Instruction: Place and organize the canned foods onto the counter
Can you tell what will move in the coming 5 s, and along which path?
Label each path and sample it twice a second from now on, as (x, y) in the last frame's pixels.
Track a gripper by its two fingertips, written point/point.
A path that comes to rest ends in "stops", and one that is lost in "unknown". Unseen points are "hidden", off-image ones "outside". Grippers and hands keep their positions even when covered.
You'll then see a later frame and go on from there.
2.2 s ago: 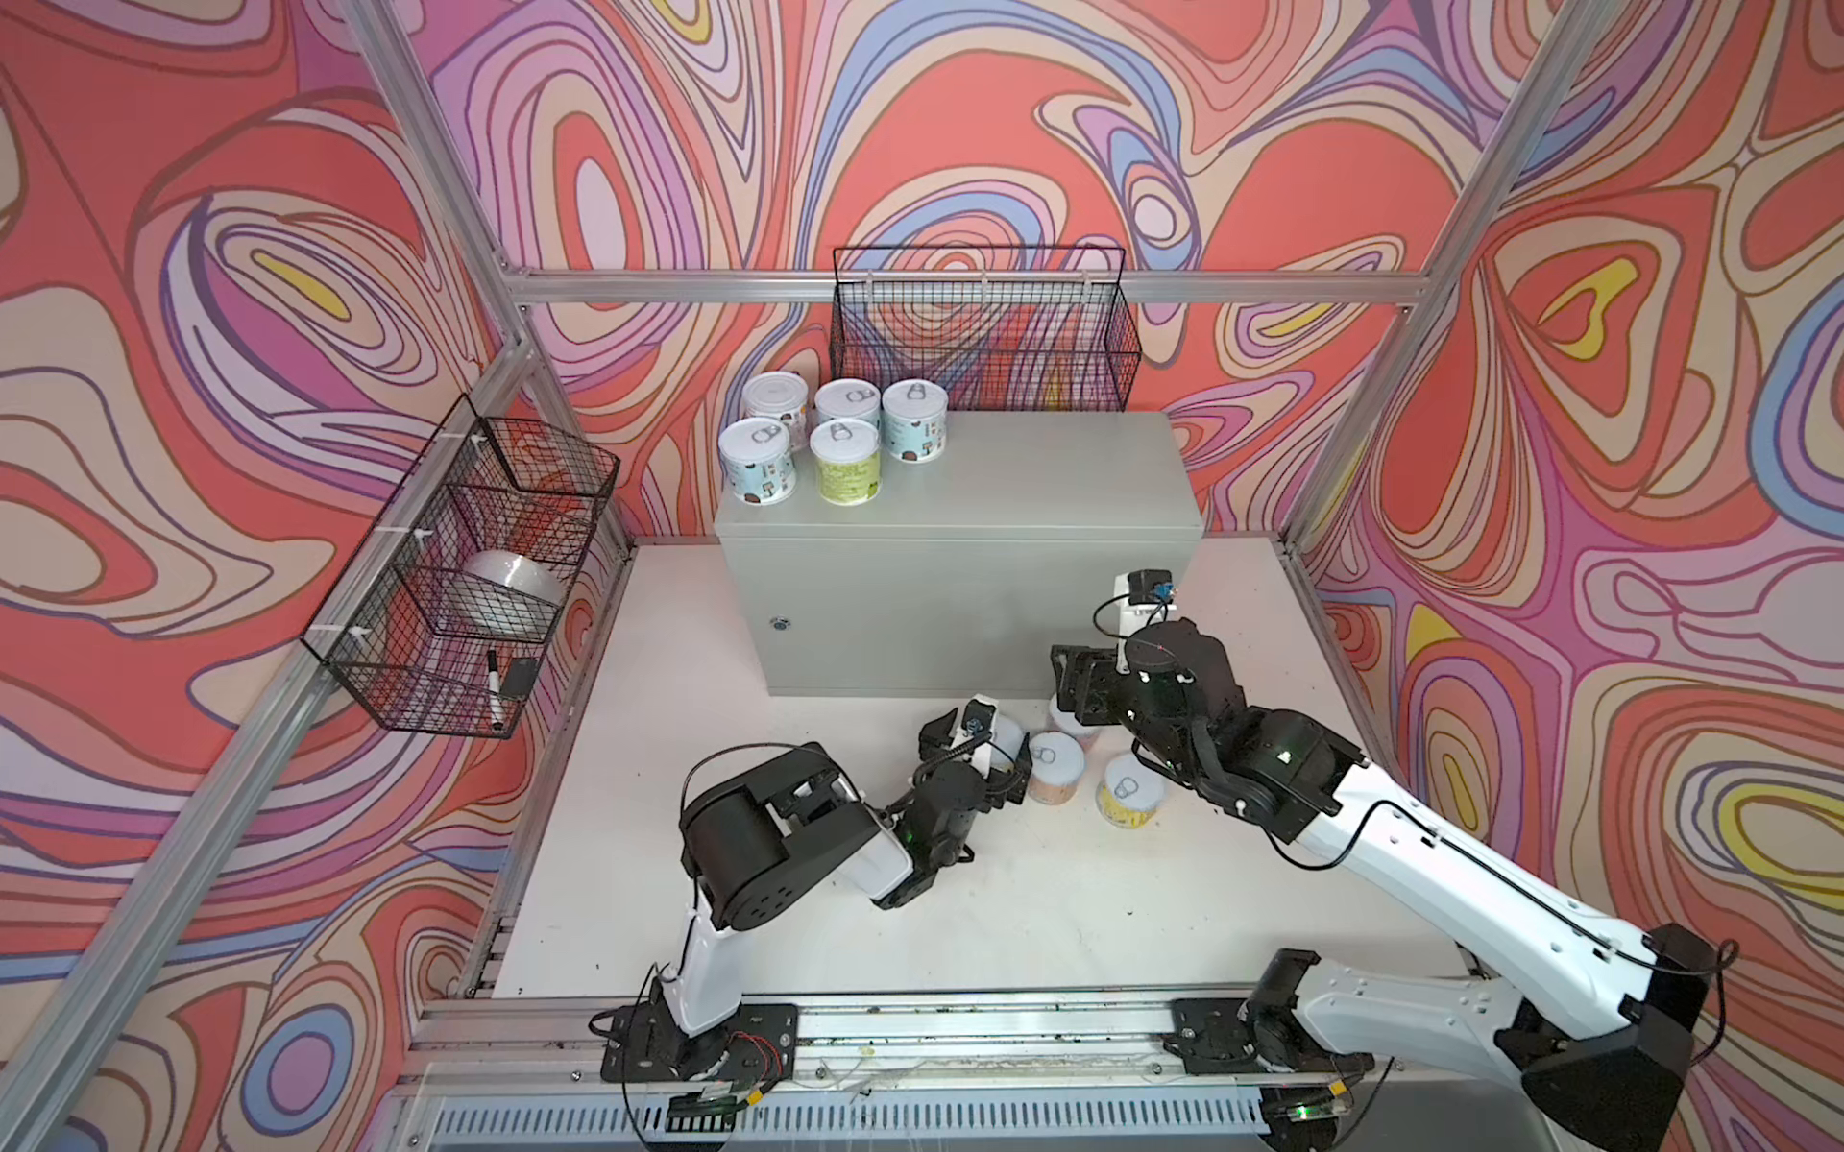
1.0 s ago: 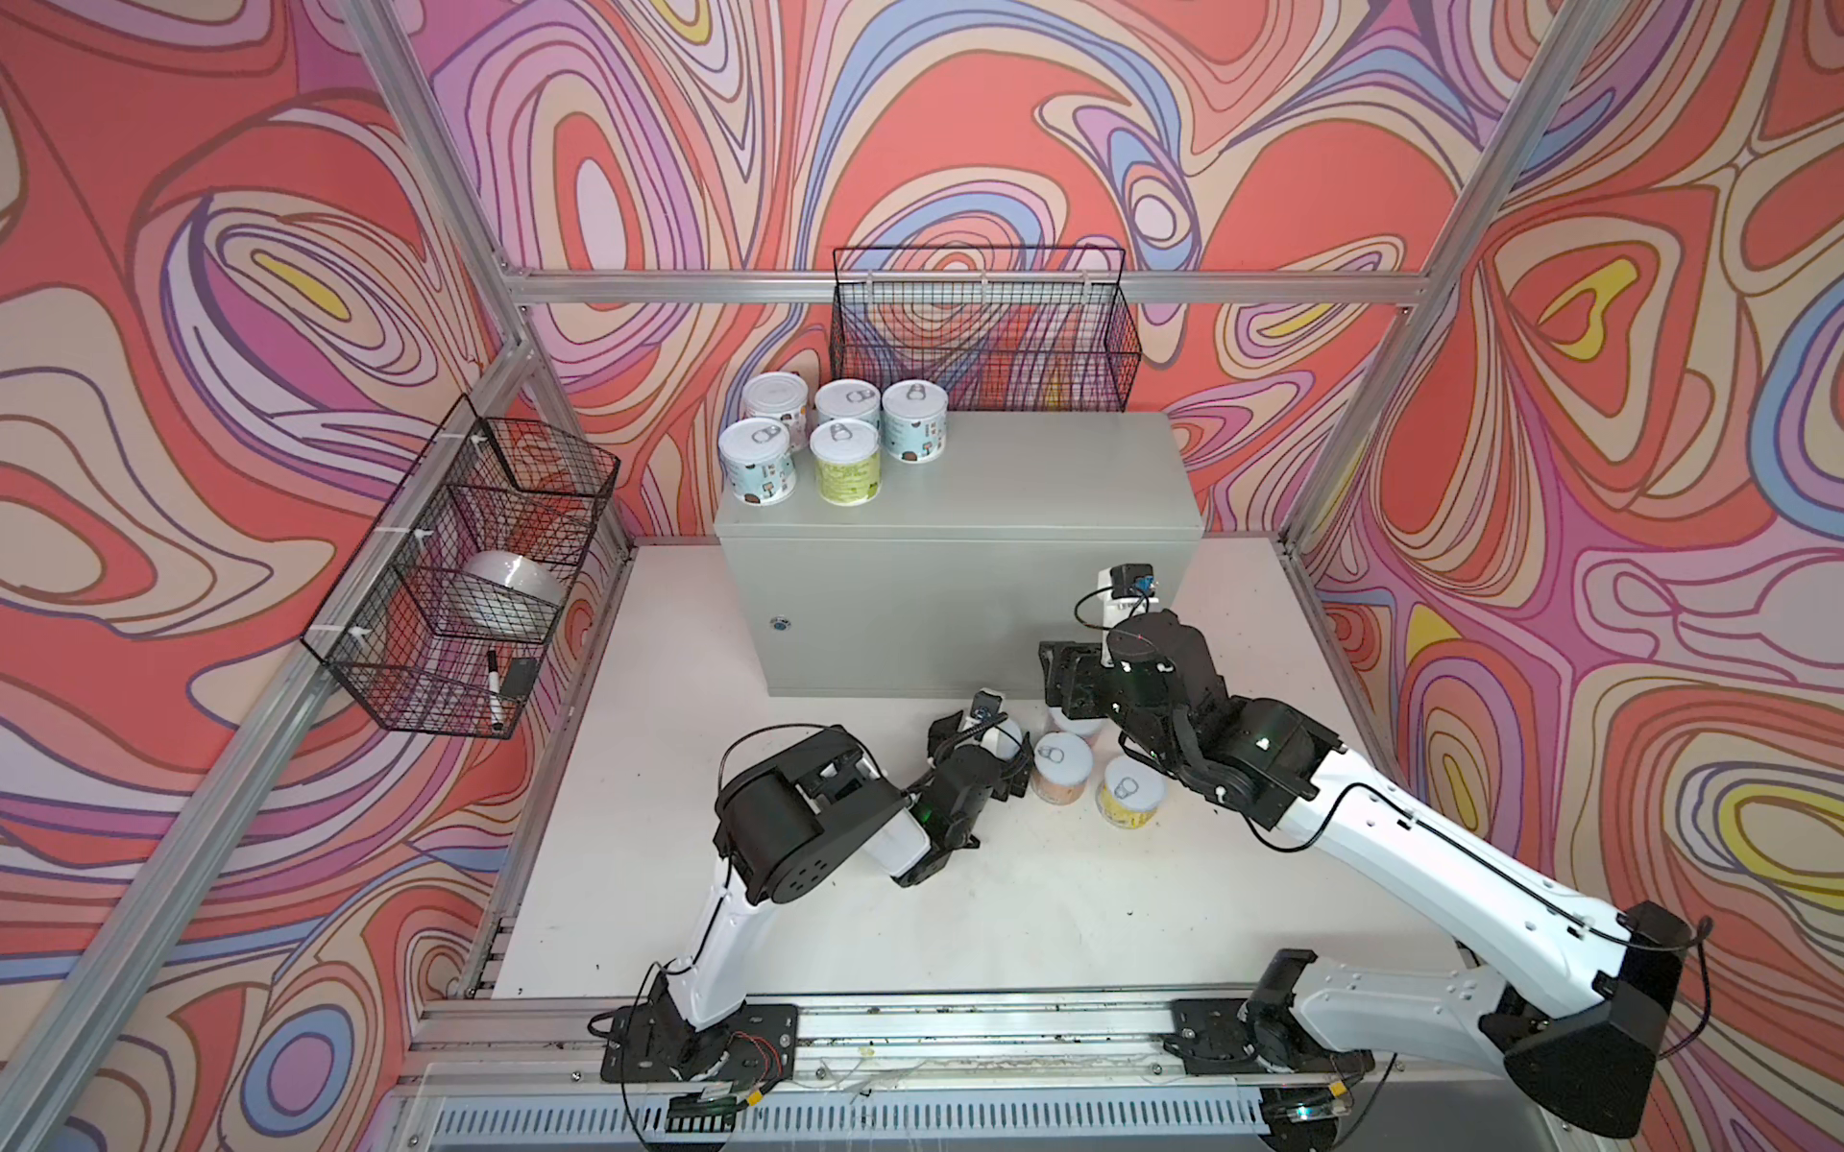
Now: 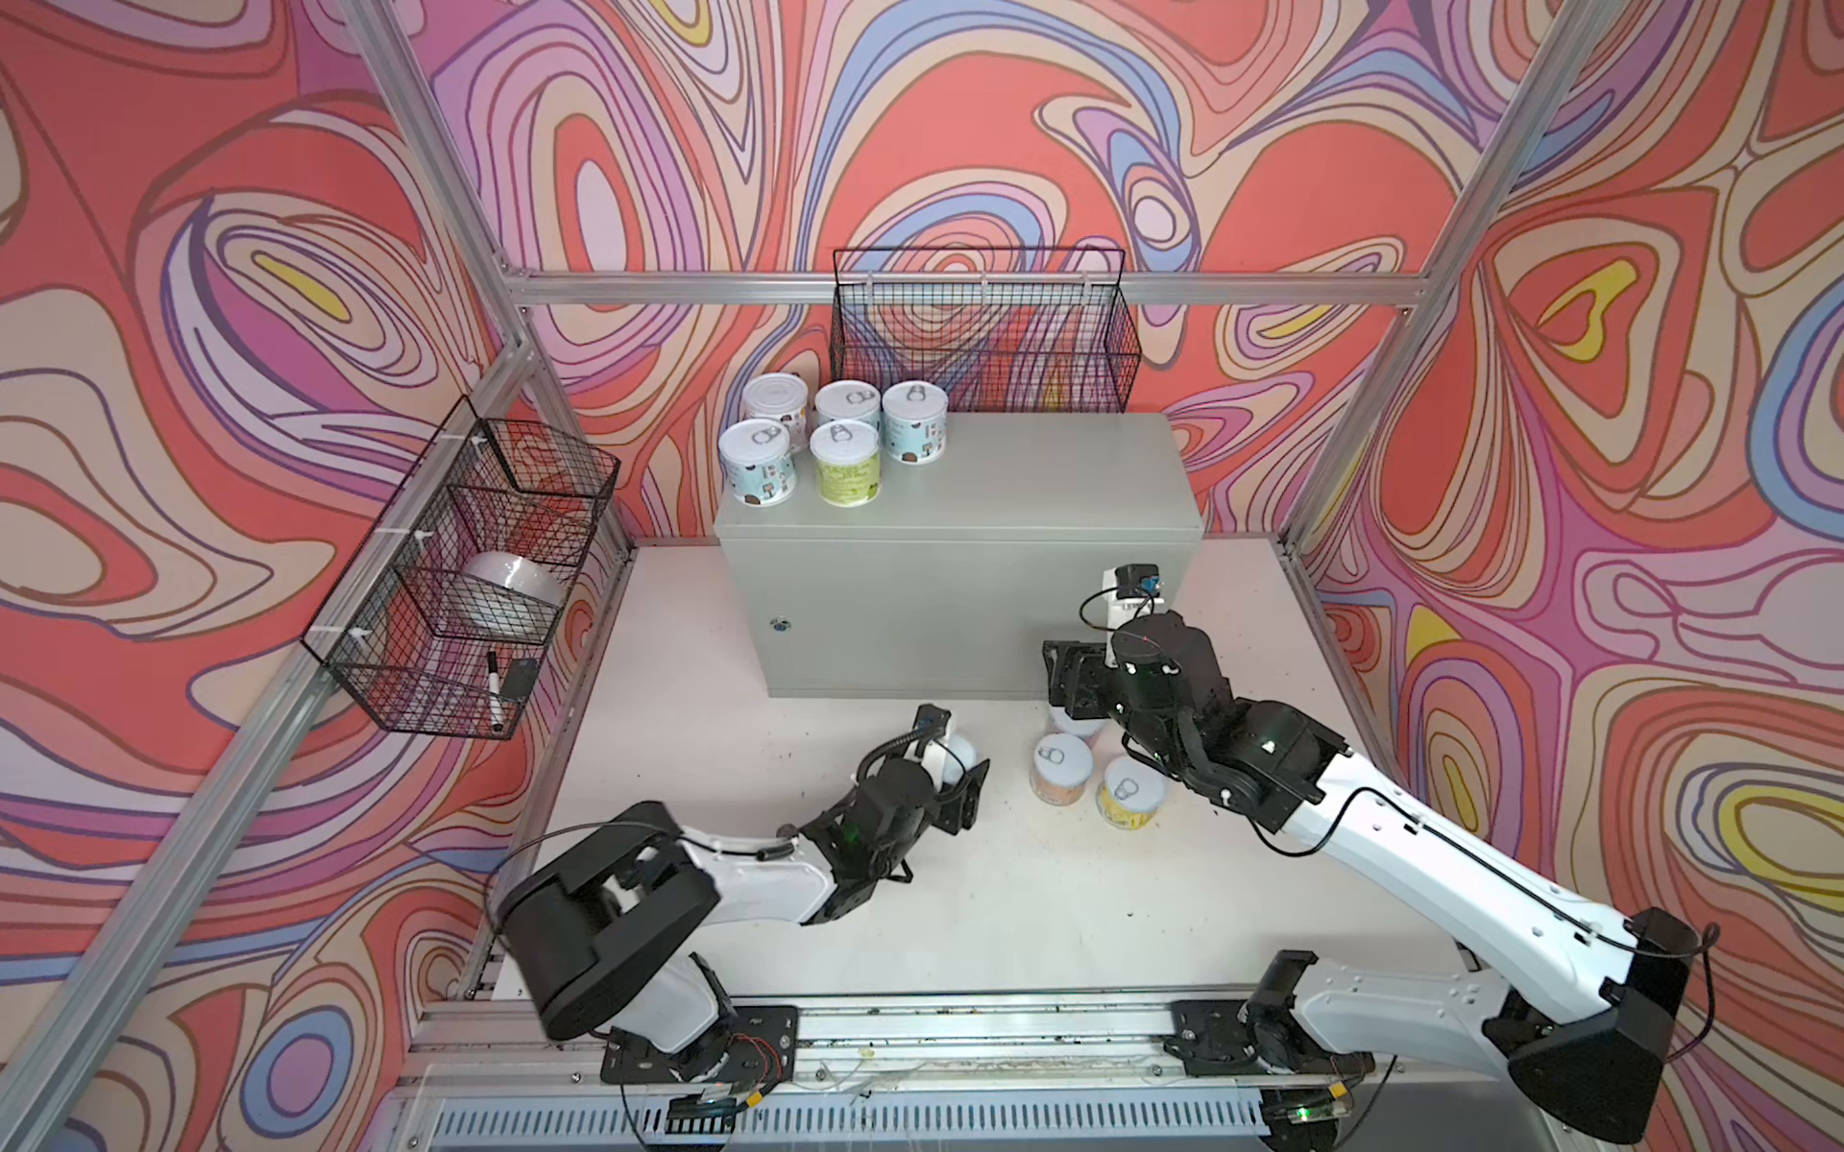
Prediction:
white can with orange-yellow fruit label: (954, 772) (968, 633) (980, 512) (981, 482) (980, 478) (980, 478) (980, 478) (980, 478) (960, 477) (931, 476) (923, 474)
robot's left gripper: (936, 740)/(986, 762) (952, 621)/(1012, 646) (963, 491)/(1023, 506) (966, 465)/(1025, 477) (964, 458)/(1023, 472) (959, 418)/(1040, 439) (965, 403)/(1052, 431) (855, 411)/(957, 433) (813, 544)/(906, 566) (810, 617)/(895, 633) (834, 603)/(912, 607)
robot's right gripper: (1045, 645)/(1104, 644) (1081, 608)/(1141, 610) (1106, 555)/(1168, 557) (1087, 550)/(1150, 551) (1067, 536)/(1130, 538) (1070, 527)/(1134, 530) (1084, 493)/(1145, 501) (1041, 492)/(1099, 498) (1011, 476)/(1066, 480) (972, 457)/(1025, 462) (964, 453)/(1017, 461)

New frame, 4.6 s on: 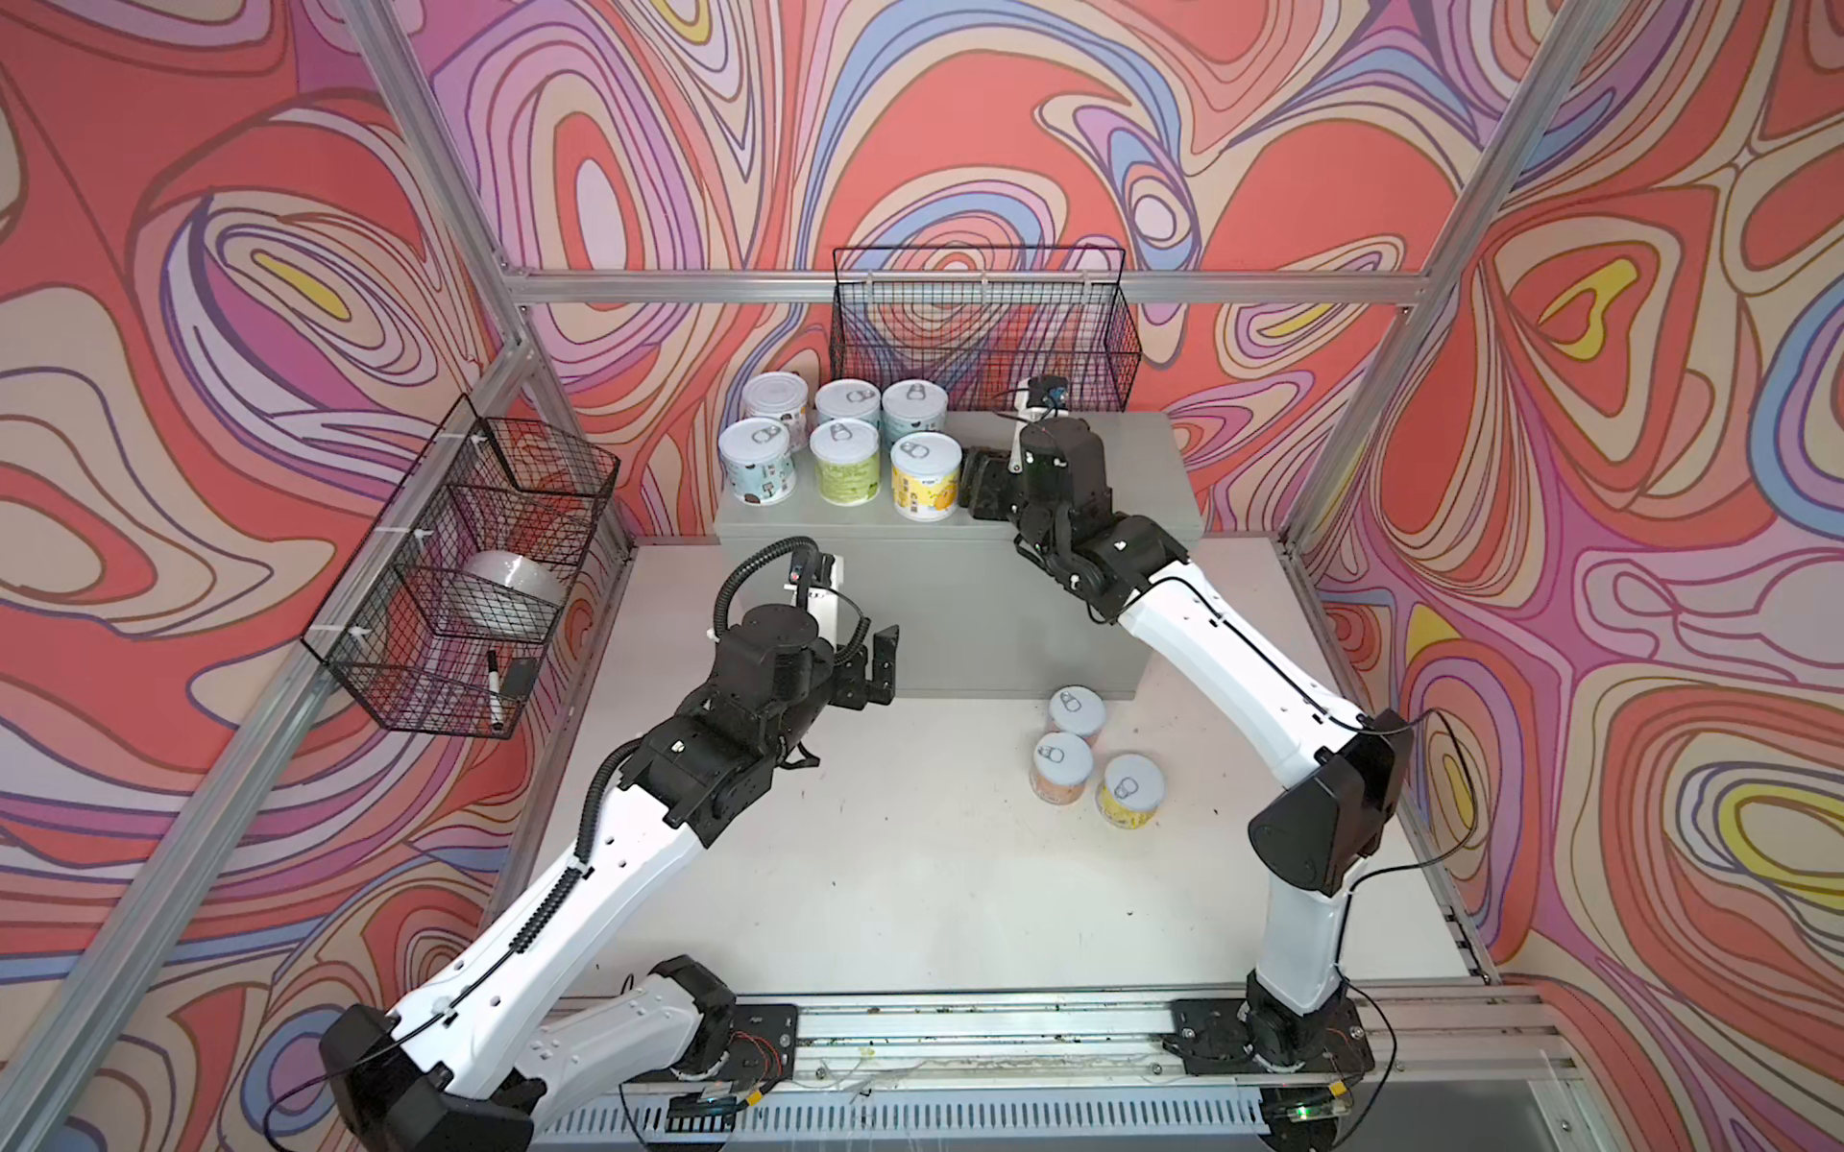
robot's left gripper: (811, 616)/(895, 631) (838, 595)/(916, 598) (824, 573)/(905, 570) (797, 594)/(880, 589) (769, 607)/(854, 601) (815, 654)/(890, 660) (883, 691)/(952, 712) (888, 691)/(956, 710) (878, 717)/(944, 737) stops
robot's right gripper: (962, 455)/(1015, 460) (969, 456)/(1023, 464) (978, 489)/(1029, 492) (934, 503)/(983, 499) (913, 484)/(963, 480) (978, 530)/(1043, 520) (1105, 737)/(1187, 730) (1093, 828)/(1173, 832) (1101, 826)/(1177, 842) (1100, 808)/(1172, 828) (1076, 782)/(1144, 800)

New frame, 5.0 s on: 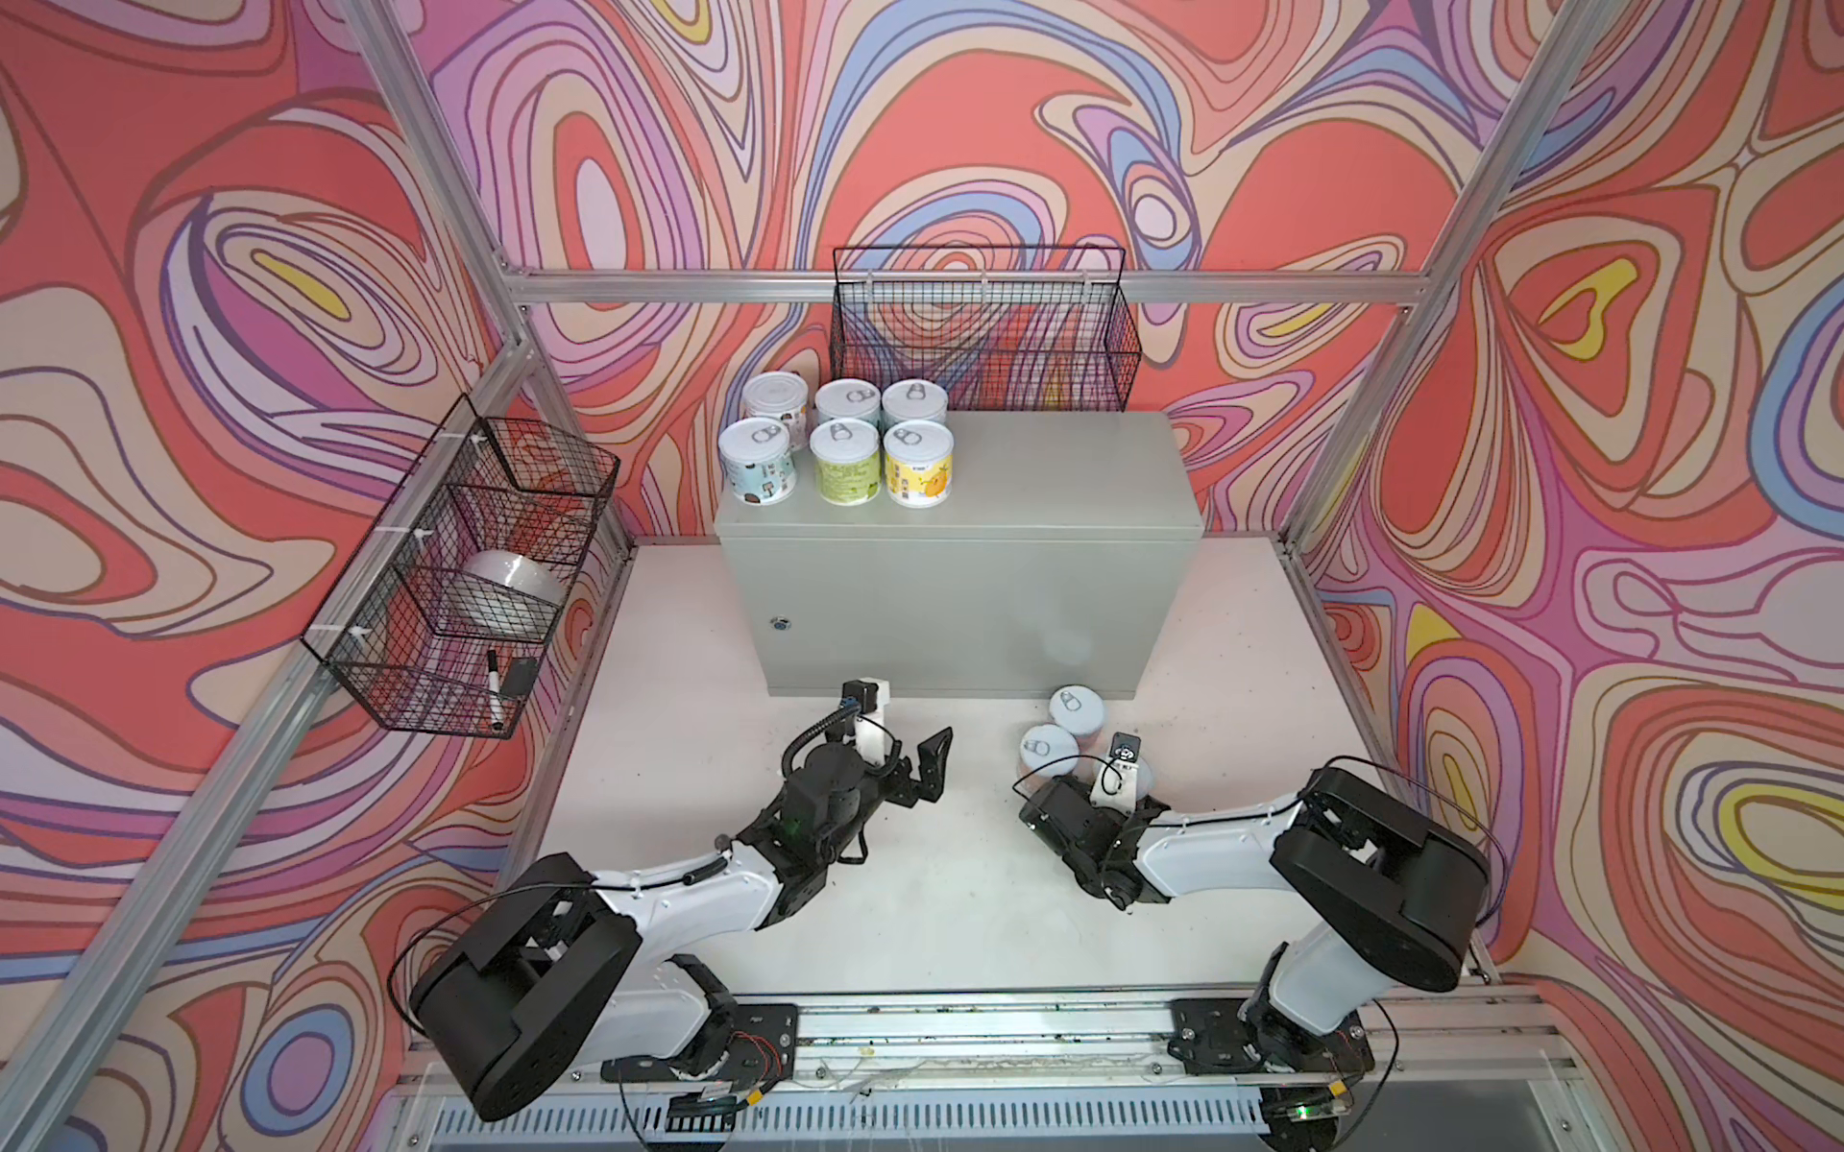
yellow can: (1115, 792) (1109, 781) (1104, 773) (1122, 754) (1098, 614) (1052, 507) (1013, 468) (999, 461) (998, 461) (1007, 459) (1013, 458)
robot's left gripper: (885, 717)/(950, 733) (882, 714)/(948, 729) (881, 715)/(947, 730) (868, 708)/(937, 725) (855, 721)/(925, 739) stops
robot's right gripper: (1076, 782)/(1144, 800) (1075, 766)/(1133, 786) (1079, 766)/(1131, 784) (1103, 774)/(1160, 792) (1088, 626)/(1159, 632) (1009, 461)/(1078, 453) (982, 474)/(1042, 465) (971, 470)/(1030, 463) (962, 470)/(1033, 461) (979, 457)/(1053, 447) (1035, 435)/(1069, 432)

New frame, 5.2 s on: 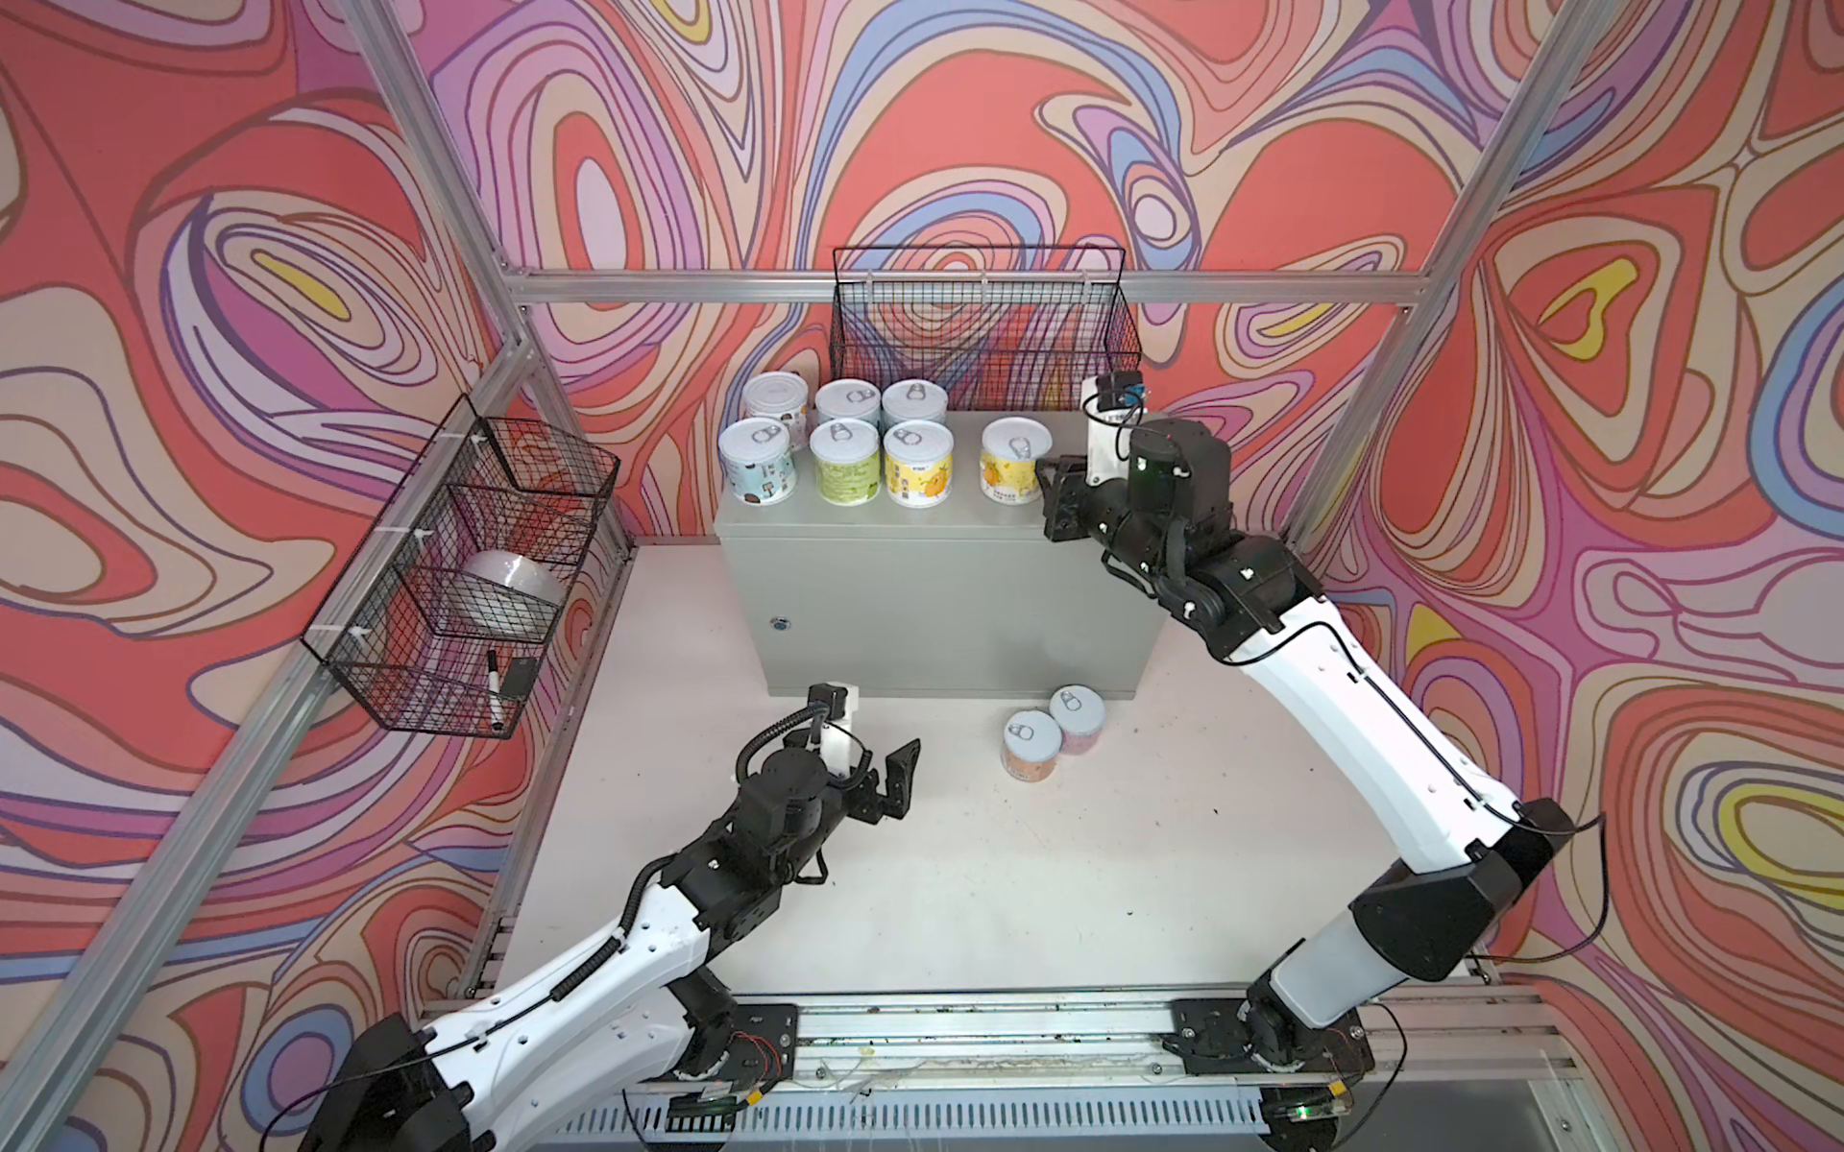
yellow can: (1014, 458) (1010, 450) (1003, 435) (989, 424) stops
robot's left gripper: (846, 725)/(917, 744) (846, 724)/(917, 743) (844, 723)/(915, 742) (841, 721)/(913, 738) (843, 718)/(913, 735) (896, 732)/(961, 757) (949, 766)/(1009, 796) (998, 731)/(1058, 759) (1015, 712)/(1076, 739) (1012, 716)/(1058, 737) (1000, 701)/(1048, 727)
robot's right gripper: (1039, 465)/(1057, 463) (1020, 481)/(1042, 480) (1010, 467)/(1029, 466) (1021, 436)/(1040, 436) (1012, 445)/(1033, 444) (1112, 445)/(1152, 446) (1135, 606)/(1180, 611) (1153, 631)/(1198, 637) (1169, 634)/(1215, 641) stops

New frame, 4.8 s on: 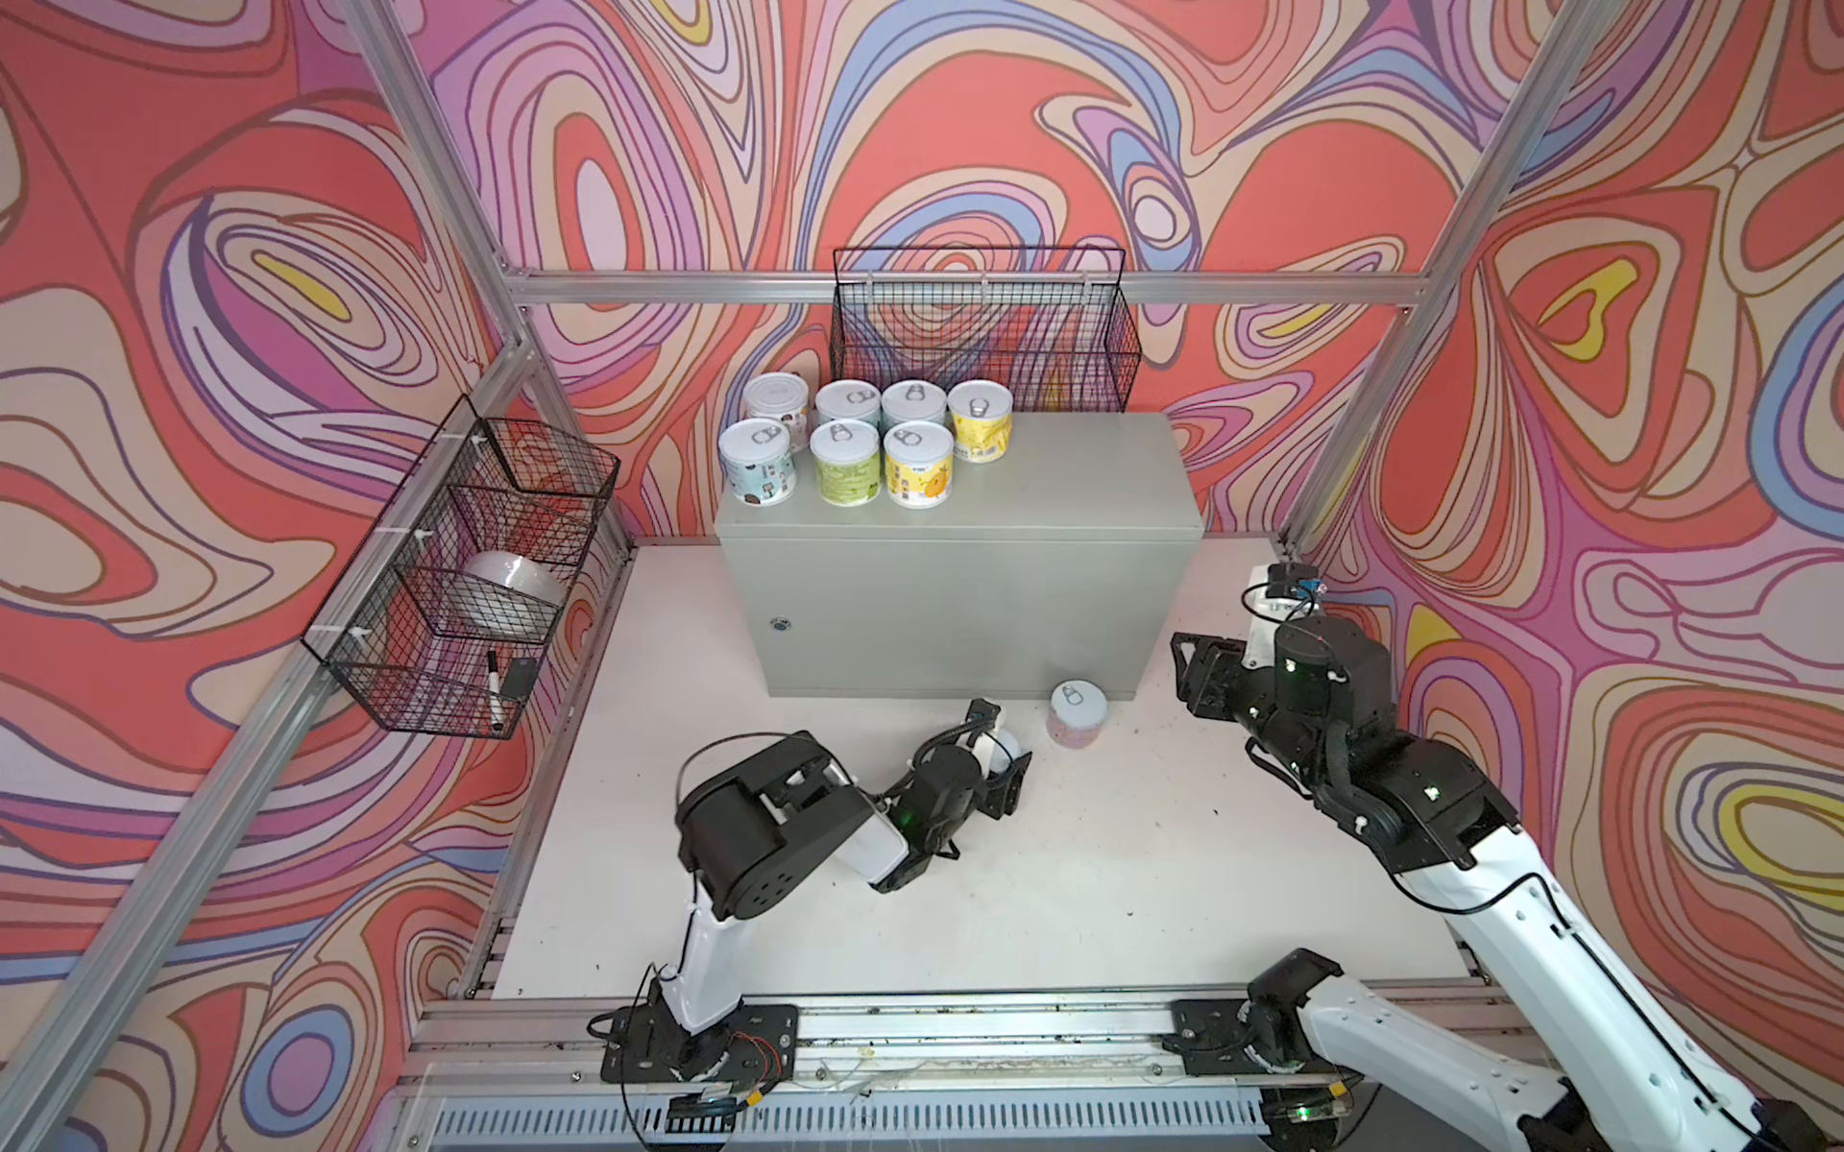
peach-orange can: (997, 760) (1016, 674) (1041, 556) (1052, 478) (1041, 475) stops
robot's left gripper: (985, 732)/(1031, 755) (1005, 653)/(1057, 682) (1036, 514)/(1099, 545) (1031, 455)/(1091, 476) (1019, 453)/(1076, 472) (1012, 444)/(1084, 468) (1008, 413)/(1088, 440) (998, 373)/(1084, 404) (874, 496)/(965, 532) (877, 650)/(952, 680) (881, 661)/(954, 689)
robot's right gripper: (1175, 637)/(1221, 644) (1180, 632)/(1225, 639) (1192, 613)/(1236, 621) (1201, 602)/(1246, 611) (1201, 602)/(1246, 610) (1194, 598)/(1240, 606) (1182, 586)/(1229, 594) (1126, 516)/(1161, 517) (1059, 505)/(1090, 498) (1045, 488)/(1075, 479) (1037, 489)/(1065, 478)

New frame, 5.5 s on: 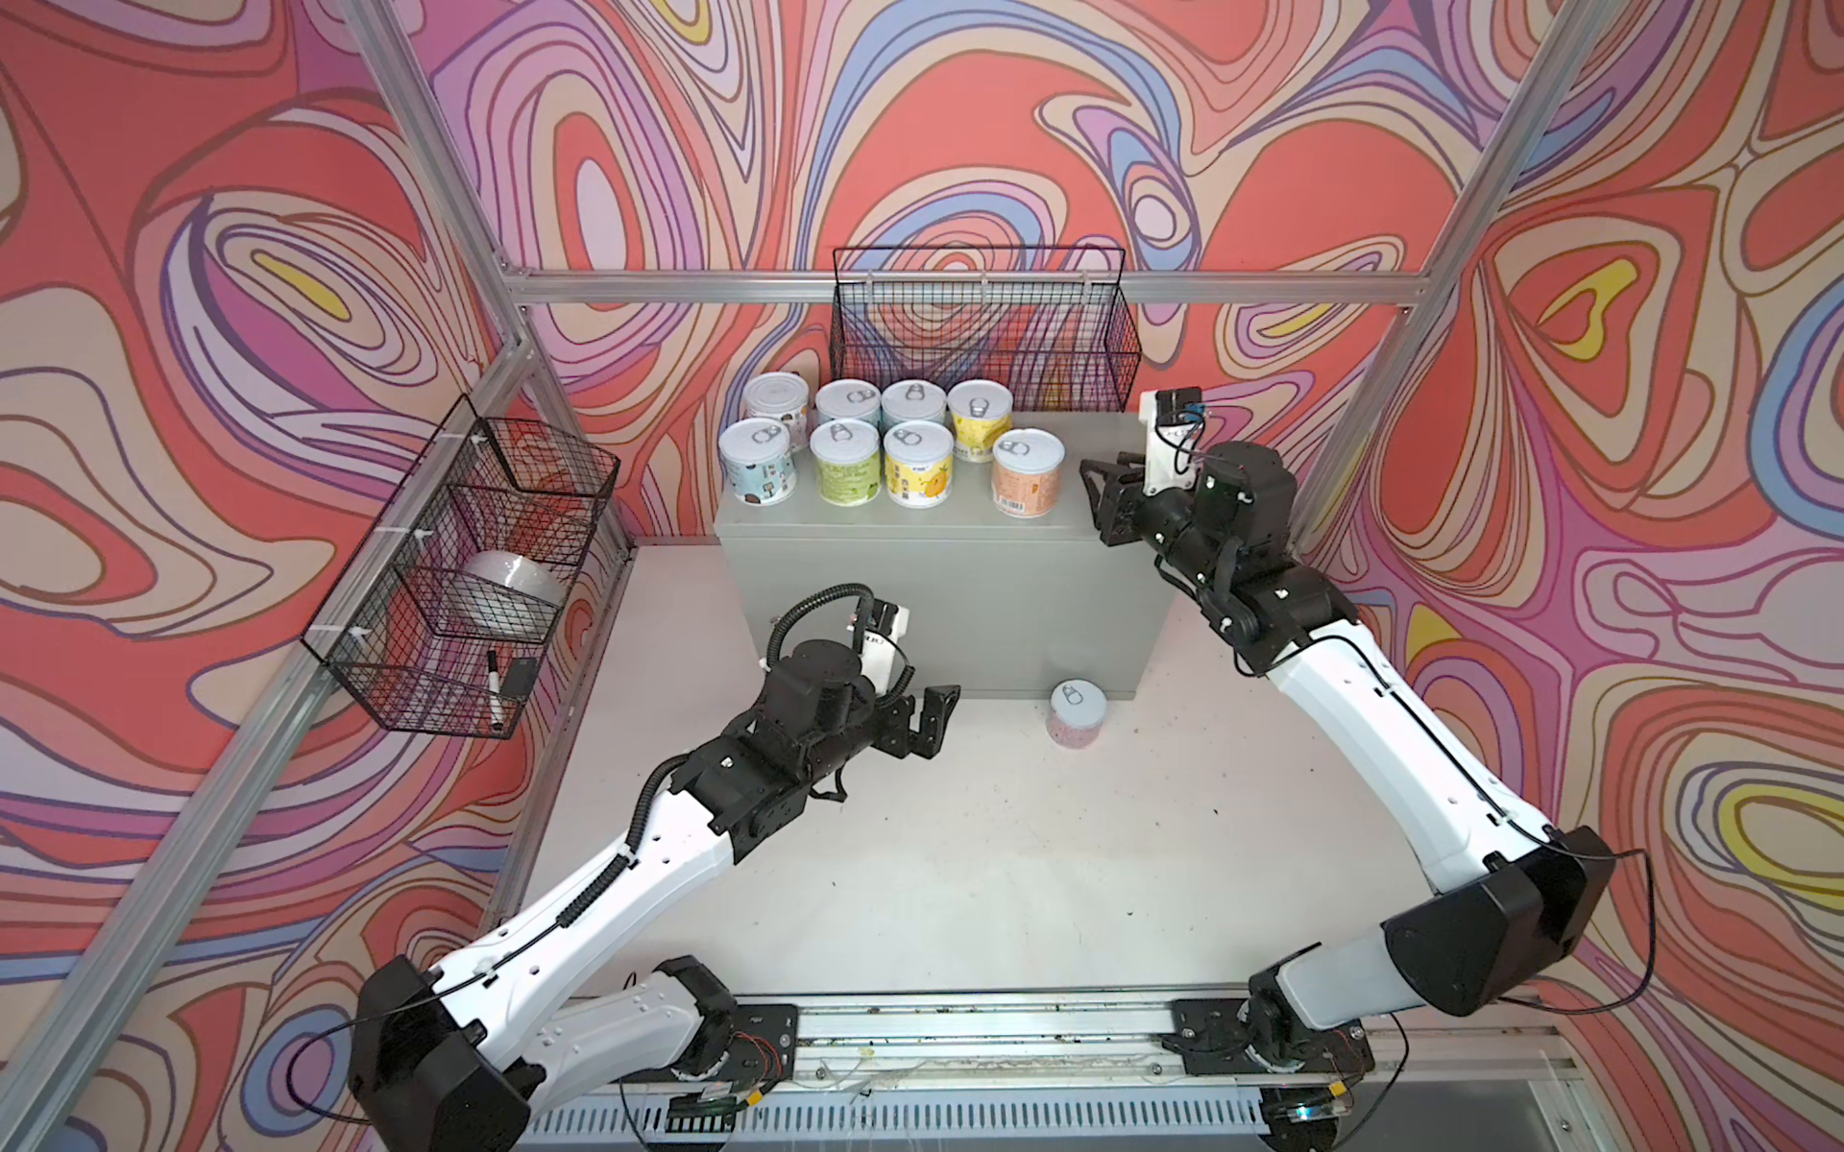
peach-orange can: (1026, 472) (1022, 472) (1006, 469) (977, 472) stops
robot's left gripper: (885, 665)/(957, 691) (882, 662)/(955, 688) (877, 663)/(951, 687) (873, 666)/(947, 690) (855, 675)/(930, 694) (855, 691)/(928, 702) (881, 725)/(950, 743) stops
robot's right gripper: (1083, 465)/(1115, 459) (1062, 469)/(1093, 464) (1040, 468)/(1068, 464) (1011, 467)/(1037, 462) (1047, 452)/(1087, 445) (1105, 597)/(1159, 590) (1083, 734)/(1140, 734) (1054, 731)/(1112, 728) (1044, 726)/(1099, 725) stops

